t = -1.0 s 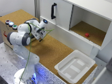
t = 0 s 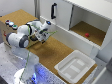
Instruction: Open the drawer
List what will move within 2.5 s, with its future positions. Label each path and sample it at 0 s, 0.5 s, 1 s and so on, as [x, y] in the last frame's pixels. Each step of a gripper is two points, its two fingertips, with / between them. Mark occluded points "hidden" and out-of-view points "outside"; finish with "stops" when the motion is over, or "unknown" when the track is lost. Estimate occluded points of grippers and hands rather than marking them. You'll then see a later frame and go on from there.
gripper: [41, 38]/[40, 37] [43, 39]/[42, 38] [44, 40]/[40, 37] [43, 35]/[38, 31] [39, 28]/[33, 26] [36, 27]/[30, 26]

